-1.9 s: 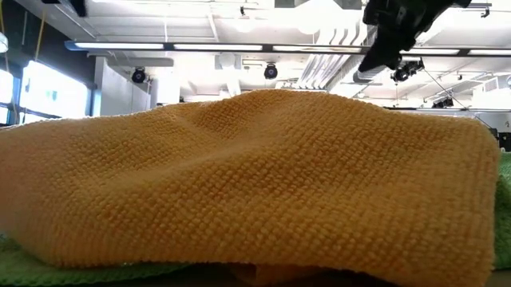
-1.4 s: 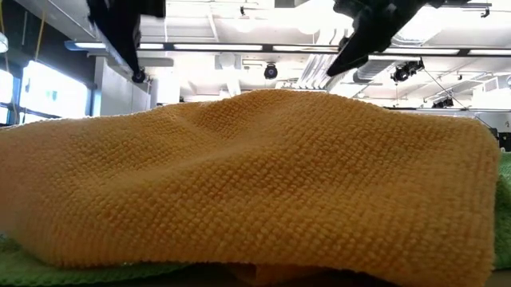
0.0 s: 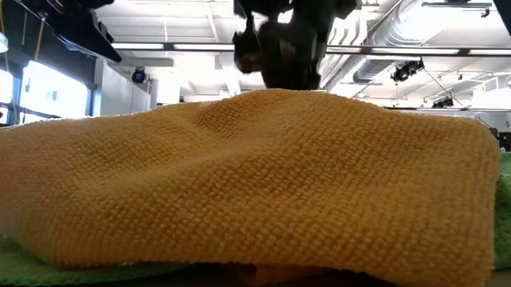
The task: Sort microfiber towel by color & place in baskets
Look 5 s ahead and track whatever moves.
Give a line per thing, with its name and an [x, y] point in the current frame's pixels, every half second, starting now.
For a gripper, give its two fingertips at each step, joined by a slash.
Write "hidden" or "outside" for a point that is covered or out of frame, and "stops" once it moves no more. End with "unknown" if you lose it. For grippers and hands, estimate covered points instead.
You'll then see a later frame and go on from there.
orange microfiber towel: hidden hidden [355, 49] [376, 64] [399, 84] [399, 118] hidden hidden hidden hidden hidden
robot's left gripper: [120, 60]/[120, 60] [119, 58]/[119, 58] [121, 59]/[121, 59] [136, 49]/[136, 49] [154, 45]/[154, 45] [159, 56]/[159, 56] stops
robot's right gripper: [267, 133]/[268, 134] [284, 14]/[284, 14] outside outside [404, 45]/[404, 45] [389, 95]/[389, 95] [388, 137]/[388, 137] [388, 146]/[388, 146] [389, 126]/[392, 126] [397, 96]/[403, 98] [403, 86]/[404, 86]

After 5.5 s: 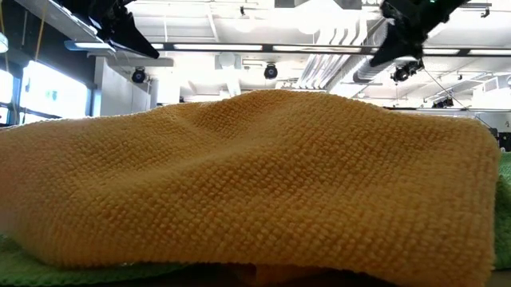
orange microfiber towel: hidden hidden hidden hidden hidden hidden hidden [333, 76] [393, 93] [414, 121] hidden
robot's left gripper: [159, 57]/[159, 57] [158, 58]/[158, 58] [144, 55]/[144, 55] [129, 58]/[129, 58] stops
robot's right gripper: [367, 66]/[367, 66] [303, 75]/[303, 75] [269, 105]/[270, 105] [273, 160]/[290, 160] [275, 196]/[296, 193] [276, 187]/[277, 186] [281, 98]/[281, 98] [364, 52]/[364, 52] [403, 81]/[403, 81] [401, 126]/[401, 126] [396, 137]/[396, 137]

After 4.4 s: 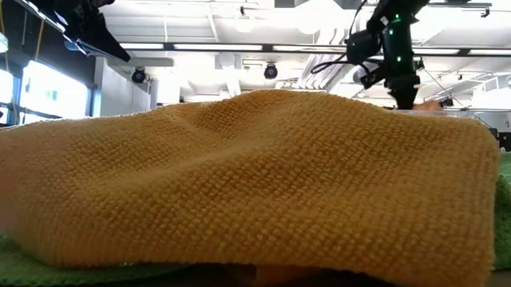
robot's left gripper: [130, 61]/[130, 61] [130, 61]/[130, 61] [130, 61]/[130, 61] [130, 61]/[130, 61] [130, 61]/[130, 61] [130, 61]/[130, 61] [130, 61]/[130, 61] [131, 64]/[131, 64] [135, 70]/[135, 70] [137, 81]/[138, 78] [136, 82]/[138, 77]
robot's right gripper: [404, 122]/[404, 122] [396, 137]/[396, 137] [395, 130]/[395, 130] [384, 115]/[384, 115] [401, 140]/[401, 140] [405, 157]/[403, 157] [394, 128]/[393, 129] [387, 110]/[391, 113] [386, 69]/[387, 70] [358, 50]/[358, 50] [361, 58]/[361, 58]

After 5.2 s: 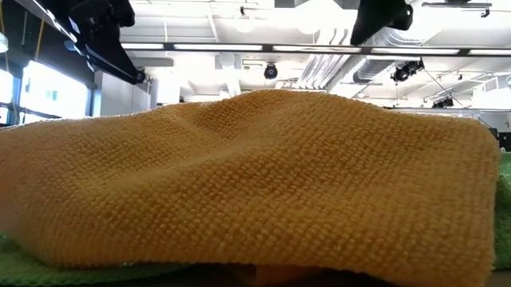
robot's left gripper: [136, 82]/[137, 77] [137, 82]/[134, 76] [155, 81]/[157, 76] [135, 103]/[144, 102] [126, 131]/[137, 132] [122, 148]/[133, 151] [120, 149]/[130, 152] [128, 129]/[140, 131] [118, 155]/[132, 158] [122, 158]/[136, 161] [108, 166]/[116, 168]
robot's right gripper: [353, 42]/[353, 42] [336, 68]/[336, 68] [359, 69]/[359, 69] [358, 63]/[358, 63] stops

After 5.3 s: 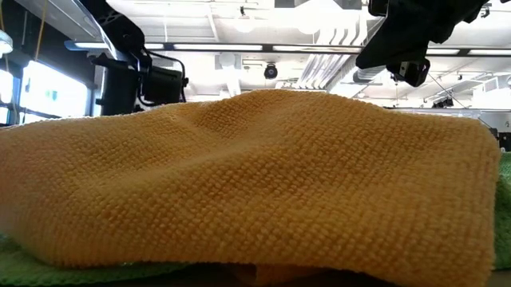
orange microfiber towel: hidden hidden hidden [176, 65] [240, 58] [258, 53] [268, 54] [287, 54] [309, 57] [355, 75] [391, 94]
robot's left gripper: [107, 171]/[112, 173] [124, 136]/[124, 136] [137, 43]/[137, 43] outside outside outside outside [218, 13]/[219, 12] [201, 40]/[206, 35] [154, 55]/[157, 48] [139, 54]/[143, 46]
robot's right gripper: [358, 63]/[358, 63] [356, 63]/[356, 63] [342, 62]/[342, 62] [305, 18]/[308, 31] outside/[290, 1] outside/[255, 12] [243, 35]/[249, 40] [264, 29]/[264, 30] [297, 43]/[297, 43] [354, 64]/[354, 64] [397, 81]/[397, 81]

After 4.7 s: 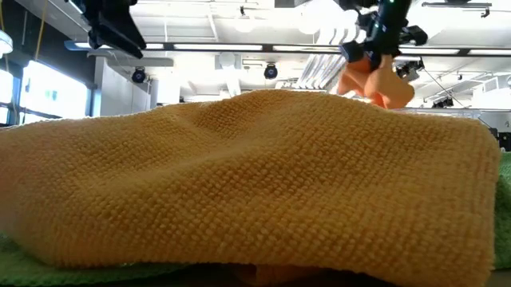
orange microfiber towel: [377, 84] [402, 103] hidden hidden [403, 123] [400, 122] hidden hidden hidden hidden hidden
robot's left gripper: [141, 57]/[145, 49] [141, 56]/[145, 48] [148, 55]/[153, 47] [148, 55]/[155, 48] [147, 55]/[155, 48] [147, 55]/[155, 48] [147, 56]/[155, 48] [147, 55]/[155, 47] [147, 55]/[155, 47] [149, 59]/[157, 51] [152, 62]/[160, 54]
robot's right gripper: [375, 73]/[375, 73] [394, 101]/[395, 101] [395, 142]/[395, 142] [389, 144]/[399, 144] [385, 124]/[406, 128] [389, 107]/[400, 110] [395, 112]/[395, 112] [405, 145]/[405, 145] [405, 165]/[405, 165] [400, 169]/[400, 168] [414, 142]/[414, 139]

